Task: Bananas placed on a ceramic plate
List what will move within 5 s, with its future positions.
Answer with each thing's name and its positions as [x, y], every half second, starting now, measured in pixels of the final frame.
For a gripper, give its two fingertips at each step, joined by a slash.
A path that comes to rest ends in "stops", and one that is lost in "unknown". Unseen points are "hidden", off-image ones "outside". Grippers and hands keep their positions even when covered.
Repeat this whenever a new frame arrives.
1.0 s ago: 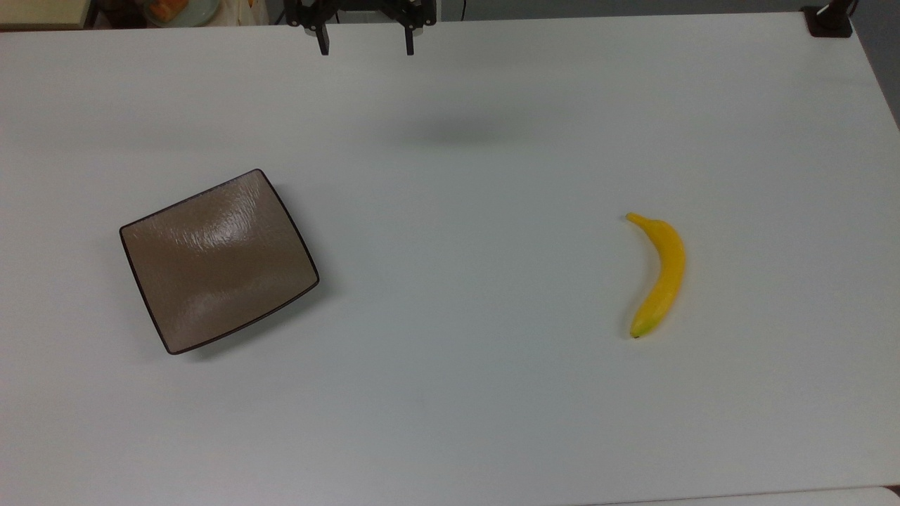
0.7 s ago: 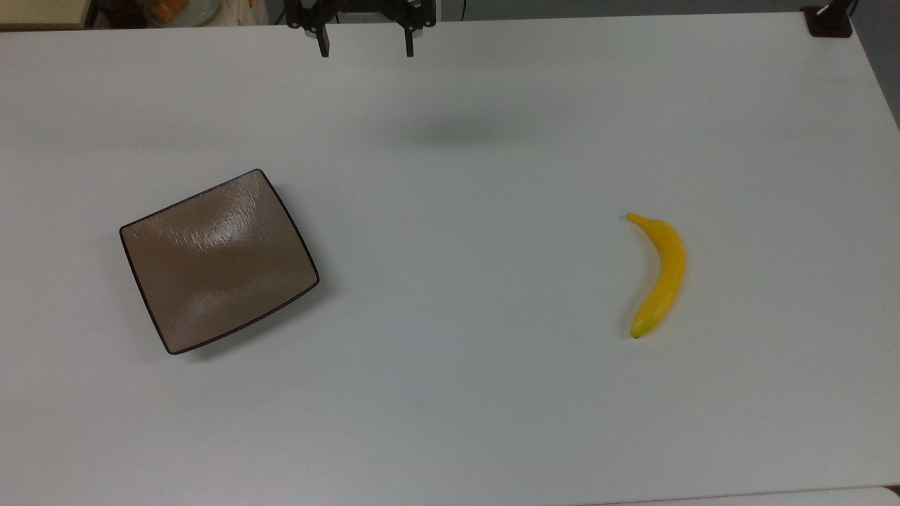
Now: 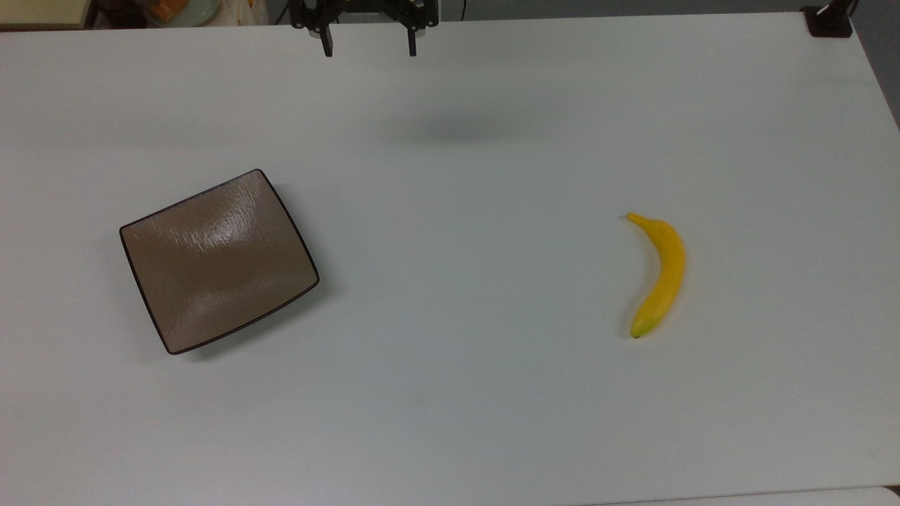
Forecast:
yellow banana: [667, 274] [667, 274] [667, 274] [667, 274] [667, 274] [667, 274] [661, 279] [644, 291] [576, 261] [464, 217] [340, 211]
gripper: [332, 52]/[408, 51] [387, 101]/[460, 106] [491, 165]/[562, 172] [575, 229]/[646, 232] [622, 257]/[689, 264] [634, 274]/[697, 283] [656, 289]/[677, 292] [643, 299]/[664, 301] [578, 275]/[600, 277] [457, 219]/[480, 218] [334, 217]/[357, 217]

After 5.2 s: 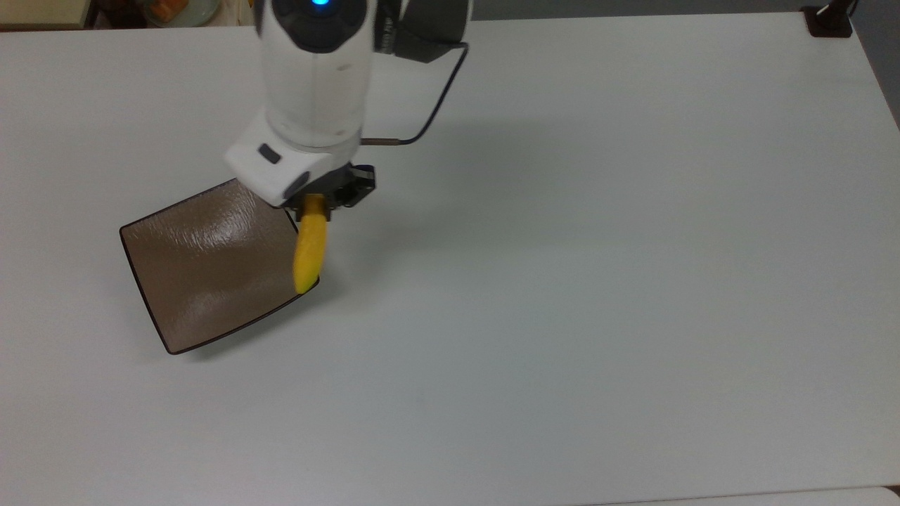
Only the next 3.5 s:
yellow banana: [302, 211] [240, 226] [213, 261] [208, 260] [212, 257] stops
gripper: [303, 214]/[326, 214] [239, 220]/[263, 221] [189, 229]/[265, 234] [209, 207]/[285, 221] [328, 106]/[406, 111] [360, 79]/[435, 80] [347, 73]/[421, 73] [339, 63]/[413, 64]

